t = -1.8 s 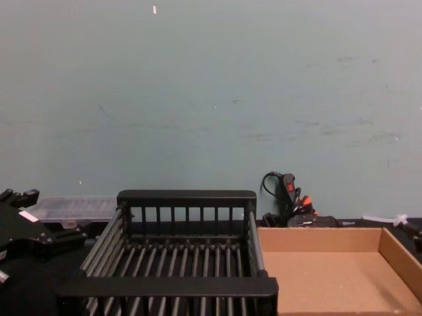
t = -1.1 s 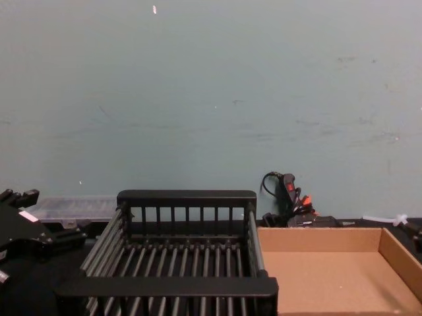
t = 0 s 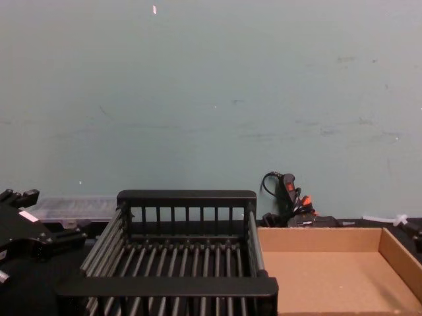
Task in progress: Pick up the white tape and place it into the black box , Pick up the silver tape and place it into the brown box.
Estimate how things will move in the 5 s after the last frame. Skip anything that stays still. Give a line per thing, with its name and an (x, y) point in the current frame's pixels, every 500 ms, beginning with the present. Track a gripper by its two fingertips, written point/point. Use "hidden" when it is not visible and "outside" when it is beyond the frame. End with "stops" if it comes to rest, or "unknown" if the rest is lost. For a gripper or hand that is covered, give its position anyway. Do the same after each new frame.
right gripper: (405, 228)/(421, 214) (405, 228)/(421, 214) (405, 228)/(421, 213) (404, 227)/(421, 212) (403, 234)/(421, 218) (402, 238)/(421, 221) outside outside outside outside outside

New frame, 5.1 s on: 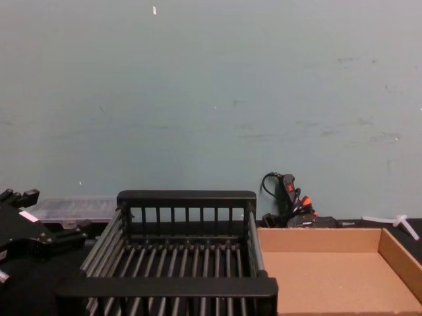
silver tape roll: hidden hidden hidden hidden hidden (419, 311) (406, 292) (383, 261) (360, 229) (351, 234) (346, 248)
right gripper: outside outside outside outside outside outside outside outside (365, 207)/(376, 203) (360, 219)/(371, 214) (353, 233)/(364, 229)

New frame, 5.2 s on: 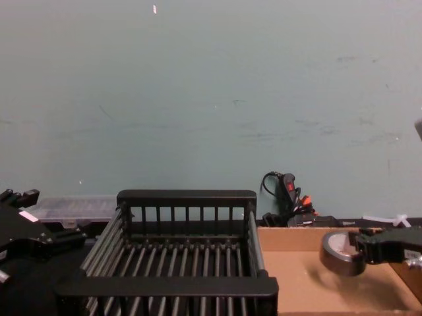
silver tape roll: (344, 253) (359, 270) stops
right gripper: (351, 239)/(361, 234) (341, 240)/(369, 233) (332, 242)/(378, 230) (332, 242)/(378, 230) (331, 241)/(378, 229) (335, 238)/(382, 224) (342, 259)/(388, 239) (349, 296)/(395, 267) (387, 306)/(421, 280) outside outside

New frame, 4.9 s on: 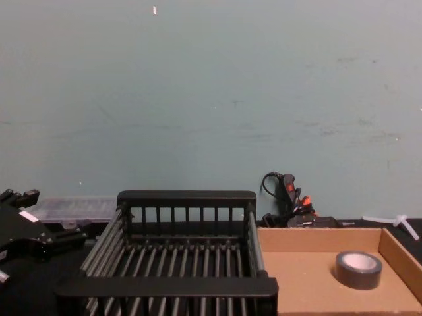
right gripper: outside outside outside outside outside outside outside outside outside (340, 297)/(349, 293) (293, 243)/(301, 235)

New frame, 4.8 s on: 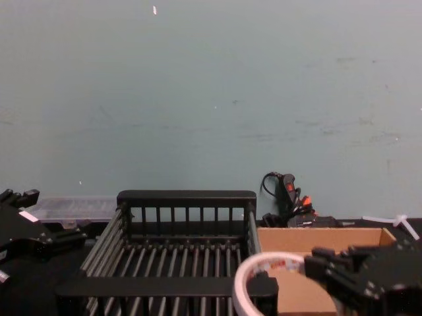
white tape roll: (289, 298) (255, 232) (226, 224) (203, 222) (198, 243) (202, 257) (205, 272) (207, 280) stops
right gripper: (307, 267)/(315, 258) (272, 207)/(281, 200) (244, 203)/(253, 197) (221, 205)/(230, 200) (215, 225)/(226, 218) (209, 228)/(232, 215) (203, 232)/(238, 211) (200, 232)/(242, 208) (200, 224)/(244, 202) (239, 192)/(285, 175) (316, 180)/(368, 168)

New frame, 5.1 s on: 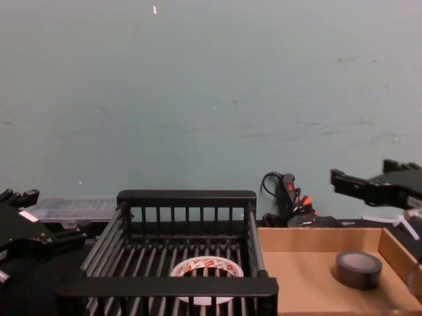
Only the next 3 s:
right gripper: (333, 179)/(386, 168) (356, 213)/(409, 202) (364, 226)/(418, 215) stops

